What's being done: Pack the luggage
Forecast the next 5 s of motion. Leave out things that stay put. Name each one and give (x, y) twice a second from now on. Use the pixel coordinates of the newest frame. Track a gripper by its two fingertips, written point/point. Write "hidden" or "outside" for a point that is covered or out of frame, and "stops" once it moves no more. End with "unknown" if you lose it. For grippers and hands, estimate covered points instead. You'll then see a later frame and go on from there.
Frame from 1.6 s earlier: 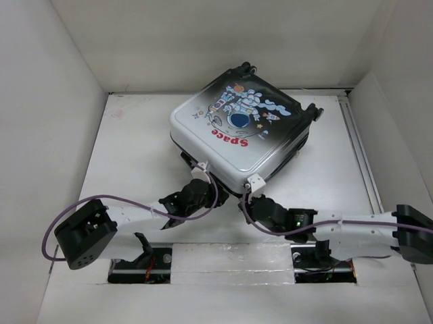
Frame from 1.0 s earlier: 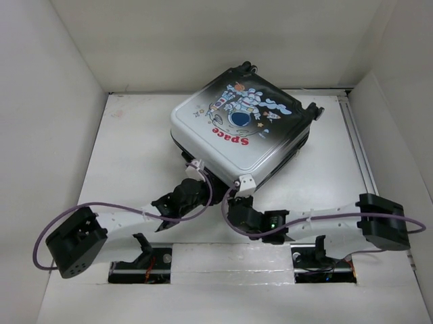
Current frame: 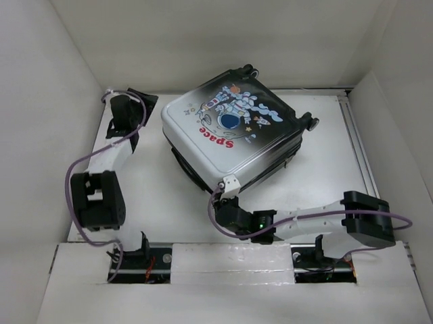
space-print suitcase: (234, 131) (236, 134) (238, 137) (228, 136) (222, 134) (227, 133) (229, 132) (229, 132) (230, 132) (230, 132) (237, 135)
robot's left gripper: (150, 110)/(156, 98) (168, 112)/(174, 102) (172, 122)/(178, 113) (158, 139)/(163, 130) (154, 148)/(160, 139) (165, 147)/(172, 140) (162, 147)/(170, 140) (164, 162)/(172, 155) (166, 164)/(173, 158) (170, 165)/(175, 161) (177, 164)/(182, 160)
robot's right gripper: (212, 201)/(212, 201) (195, 218)/(209, 208) (284, 163)/(284, 163) (283, 143)/(283, 143) (275, 121)/(284, 120) (284, 171)/(284, 170) (275, 184)/(280, 183) (273, 177)/(280, 176) (276, 175)/(279, 175) (273, 177)/(273, 177) (249, 192)/(249, 192)

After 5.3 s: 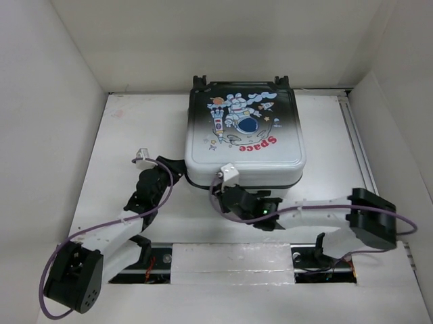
space-print suitcase: (244, 138) (245, 139) (248, 139) (247, 139) (244, 138) (226, 128) (229, 127) (233, 125) stops
robot's left gripper: (181, 165)/(186, 161) (180, 168)/(185, 163) (176, 154)/(186, 146) (181, 145)/(188, 140) (181, 156)/(186, 153) (182, 159)/(187, 157) (207, 164)/(213, 163) (195, 117)/(212, 110) (158, 120)/(163, 100) (168, 111)/(173, 94) (166, 111)/(167, 100)
robot's right gripper: (216, 195)/(216, 195) (190, 191)/(190, 191) (195, 197)/(205, 187) (310, 110)/(311, 110) (293, 122)/(293, 122) (259, 92)/(259, 92) (255, 70)/(261, 68) (259, 97)/(265, 92) (253, 168)/(261, 160) (257, 190)/(267, 183) (260, 184)/(268, 180)

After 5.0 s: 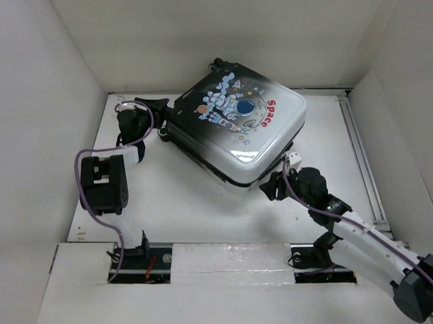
space-print suitcase: (234, 126) (227, 128) (226, 129) (228, 130) (230, 136) (222, 123) (216, 133) (219, 119) (236, 125) (236, 123) (240, 124)
robot's left gripper: (167, 110)/(168, 100) (155, 123)/(158, 112) (155, 126)/(159, 114) (155, 125)/(159, 113) (160, 126)/(163, 115) (158, 135)/(160, 124) (147, 143)/(148, 133) (163, 142)/(164, 133) (179, 145)/(181, 137) (185, 148)/(186, 139) (205, 161)/(213, 154)
robot's right gripper: (259, 185)/(267, 182) (267, 176)/(272, 173) (260, 187)/(266, 183) (256, 185)/(257, 184) (248, 205)/(248, 205) (272, 161)/(272, 161) (252, 193)/(252, 193) (271, 156)/(271, 156) (231, 177)/(231, 177) (196, 175)/(196, 175) (218, 186)/(222, 183)

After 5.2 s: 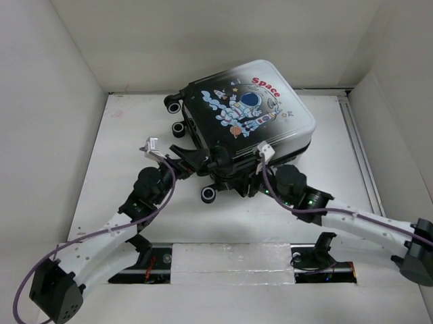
space-print suitcase: (243, 126) (243, 126) (243, 126) (243, 126) (241, 126) (222, 125) (218, 126) (221, 126) (220, 124) (218, 123) (215, 125)
robot's left gripper: (193, 156)/(206, 149) (163, 131)/(170, 114) (175, 107)/(174, 92) (178, 95)/(177, 86) (175, 106)/(172, 98) (160, 141)/(156, 133) (162, 153)/(163, 148) (162, 153)/(165, 147) (162, 153)/(166, 146) (161, 152)/(165, 145) (159, 152)/(162, 145)
robot's right gripper: (227, 179)/(233, 174) (234, 192)/(241, 186) (237, 199)/(243, 193) (246, 188)/(254, 183) (270, 169)/(277, 168) (270, 140)/(275, 139) (275, 169)/(277, 168) (270, 173)/(277, 169) (269, 164)/(270, 163) (265, 167)/(265, 167) (240, 189)/(240, 189)

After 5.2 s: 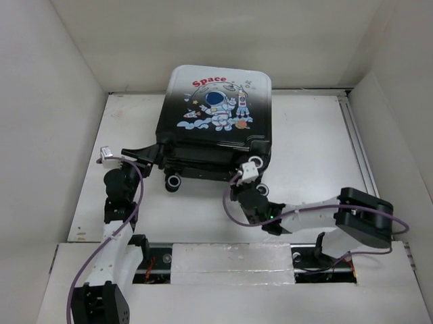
space-print suitcase: (214, 126) (222, 126) (224, 126) (225, 126) (228, 126) (229, 126) (228, 125) (226, 125) (233, 135) (236, 139) (237, 139)
robot's left gripper: (155, 152)/(157, 145) (167, 158)/(170, 152) (170, 157)/(172, 152) (175, 160)/(177, 155) (182, 162)/(186, 157) (145, 152)/(156, 141) (169, 142)/(170, 140) (180, 150)/(182, 149) (209, 177)/(213, 177) (222, 173)/(227, 174) (231, 184)/(236, 186)
robot's right gripper: (229, 177)/(229, 177) (200, 174)/(200, 174) (170, 175)/(170, 175) (167, 181)/(174, 176) (226, 184)/(238, 178) (296, 115)/(296, 115) (281, 116)/(281, 116) (270, 95)/(270, 95) (263, 80)/(270, 79) (249, 99)/(256, 95) (273, 190)/(273, 190)

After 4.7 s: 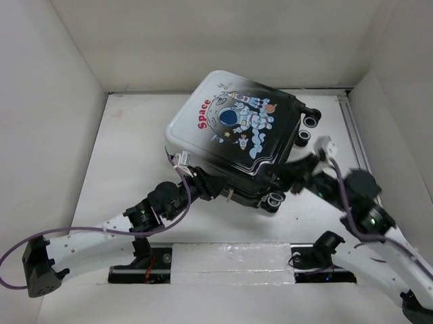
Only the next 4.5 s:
space-print suitcase: (237, 139) (237, 139) (235, 139) (225, 135) (205, 128) (207, 126) stops
robot's left gripper: (224, 176)/(229, 177) (236, 192)/(241, 194) (243, 195)/(248, 198) (244, 195)/(249, 198) (250, 186)/(256, 189) (261, 176)/(269, 179) (251, 172)/(259, 176) (217, 177)/(228, 180) (199, 168)/(217, 166) (231, 173)/(248, 174)
robot's right gripper: (269, 161)/(269, 161) (271, 189)/(283, 184) (312, 138)/(312, 138) (273, 141)/(273, 141) (268, 131)/(275, 130) (262, 192)/(265, 190) (247, 191)/(253, 185) (242, 180)/(248, 174) (238, 181)/(238, 181) (228, 190)/(228, 190)

